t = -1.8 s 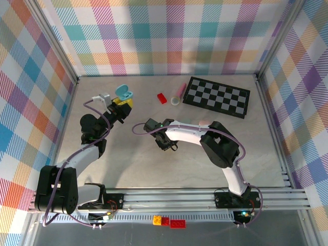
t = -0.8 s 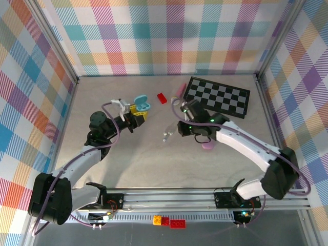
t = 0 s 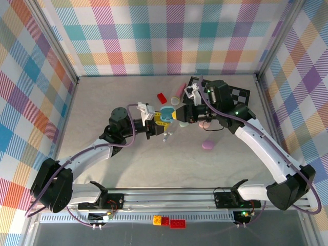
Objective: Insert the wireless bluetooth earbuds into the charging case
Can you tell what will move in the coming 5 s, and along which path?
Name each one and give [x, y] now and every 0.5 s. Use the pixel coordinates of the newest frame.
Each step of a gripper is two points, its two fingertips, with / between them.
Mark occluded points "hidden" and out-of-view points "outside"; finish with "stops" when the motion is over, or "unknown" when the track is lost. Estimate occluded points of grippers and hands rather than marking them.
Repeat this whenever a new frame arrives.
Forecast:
blue charging case: [167, 114] [169, 115] [169, 115] [167, 114] [157, 109] [148, 104] [144, 103] [144, 103] [141, 101] stops
blue earbud 1: hidden hidden hidden [169, 117] [160, 112] [152, 106] [148, 105] [148, 105] [145, 103] stops
robot's left gripper: [168, 118]/[170, 124] [169, 119]/[171, 125] [169, 119]/[171, 124] [169, 119]/[171, 124] [154, 109]/[157, 113] [147, 106]/[149, 110] [146, 107]/[148, 111] [146, 108]/[149, 112] [141, 104]/[144, 108] stops
robot's right gripper: [173, 115]/[175, 115] [172, 116]/[173, 115] [172, 116]/[174, 116] [173, 115]/[177, 115] [182, 119]/[187, 119] [168, 138]/[173, 140] [158, 139]/[162, 140] [164, 137]/[168, 138] [164, 134]/[169, 134] [161, 134]/[168, 135] [158, 139]/[164, 139]

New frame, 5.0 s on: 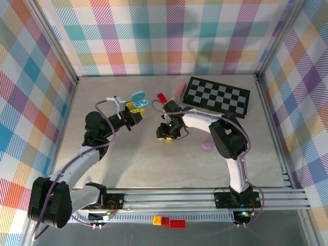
blue charging case: [139, 99] [135, 99] [132, 98] [130, 96] [118, 92] [110, 89] [110, 89] [112, 91] [124, 93] [146, 99] [159, 103]
blue earbud 1: [143, 101] [139, 100] [136, 100] [134, 98] [123, 93] [114, 90] [115, 90] [117, 92] [128, 95] [149, 100] [161, 104]
robot's left gripper: [141, 104]/[144, 108] [136, 103]/[139, 106] [134, 102]/[138, 106] [134, 102]/[138, 105] [122, 97]/[126, 99] [111, 94]/[116, 95] [111, 93]/[115, 95] [112, 94]/[117, 96] [125, 98]/[130, 101] [148, 103]/[152, 107] [162, 108]/[165, 112]
robot's right gripper: [158, 138]/[164, 139] [157, 139]/[163, 139] [153, 136]/[159, 136] [154, 147]/[160, 146] [156, 145]/[162, 143] [154, 149]/[158, 144] [156, 148]/[159, 144] [156, 147]/[158, 144] [165, 138]/[168, 136] [172, 126]/[175, 125] [169, 116]/[171, 116]

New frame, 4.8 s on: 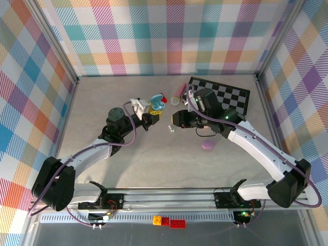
blue charging case: [157, 102] [162, 105] [166, 107] [167, 108] [167, 108] [167, 107] [166, 107] [166, 107] [164, 105] [163, 105] [174, 120]
blue earbud 1: [161, 104] hidden hidden hidden hidden [170, 110] [170, 109] hidden hidden hidden hidden
robot's left gripper: [158, 106]/[162, 111] [167, 112]/[170, 116] [168, 111]/[171, 116] [168, 111]/[171, 116] [168, 111]/[171, 116] [168, 110]/[171, 115] [167, 109]/[170, 114] [166, 107]/[169, 113] [165, 105]/[168, 110] [162, 100]/[171, 114] [153, 106]/[166, 121]
robot's right gripper: [172, 120]/[175, 120] [165, 109]/[167, 109] [164, 109]/[166, 109] [164, 109]/[167, 109] [163, 108]/[169, 108] [162, 94]/[169, 93] [159, 95]/[166, 95] [170, 100]/[180, 100] [166, 103]/[169, 108] [166, 102]/[166, 104] [184, 110]/[185, 112]

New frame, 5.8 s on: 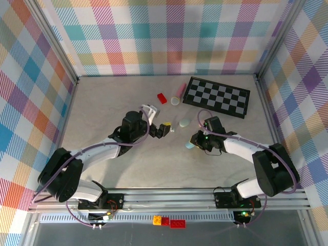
mint green charging case: [184, 122] [184, 122] hidden hidden hidden hidden [185, 126] [187, 127] [188, 125] [189, 117] [190, 110]
robot's left gripper: [156, 113]/[170, 124] [165, 109]/[178, 118] [178, 115]/[188, 125] [180, 120]/[189, 129] [183, 122]/[187, 126] [180, 124]/[183, 129] [186, 125]/[188, 132] [188, 126]/[189, 133] [189, 127]/[190, 135] [183, 116]/[189, 129] [187, 110]/[191, 122]
robot's right gripper: [191, 142]/[194, 143] [193, 137]/[201, 141] [197, 128]/[207, 131] [199, 131]/[209, 134] [199, 132]/[208, 136] [201, 125]/[208, 131] [192, 124]/[198, 130] [189, 127]/[193, 131] [189, 127]/[190, 128] [192, 113]/[193, 116] [194, 106]/[193, 109]

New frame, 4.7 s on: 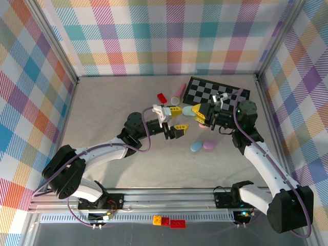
mint green charging case: [190, 111] [190, 110] [190, 110] [190, 111] [190, 111] [190, 112] [187, 114] [178, 114] [173, 113] [171, 113] [167, 112]
robot's left gripper: [183, 112]/[188, 125] [190, 109]/[193, 120] [191, 109]/[193, 118] [193, 109]/[194, 120] [192, 110]/[194, 119] [193, 111]/[194, 118] [192, 113]/[193, 120] [177, 113]/[179, 119] [175, 114]/[176, 121] [174, 116]/[176, 122] [169, 113]/[171, 120]
robot's right gripper: [193, 109]/[192, 112] [194, 107]/[193, 110] [193, 109]/[192, 111] [193, 108]/[192, 111] [193, 109]/[192, 112] [193, 109]/[192, 112] [199, 103]/[200, 112] [181, 119]/[191, 108] [171, 119]/[183, 104] [172, 106]/[186, 95] [189, 97]/[202, 94]

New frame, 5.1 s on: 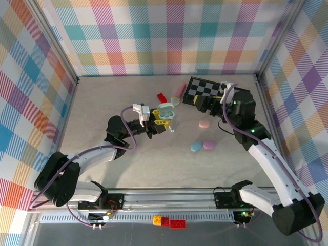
robot's left gripper: [168, 113]/[170, 120] [165, 114]/[167, 120] [164, 115]/[166, 121] [164, 116]/[166, 122] stops
robot's right gripper: [195, 98]/[208, 98] [181, 124]/[188, 129] [172, 130]/[177, 133] [171, 128]/[174, 131] [170, 128]/[173, 131] [169, 127]/[172, 130] [169, 127]/[171, 129] [168, 126]/[171, 128] [169, 126]/[172, 127] [170, 126]/[172, 127] [183, 120]/[185, 120]

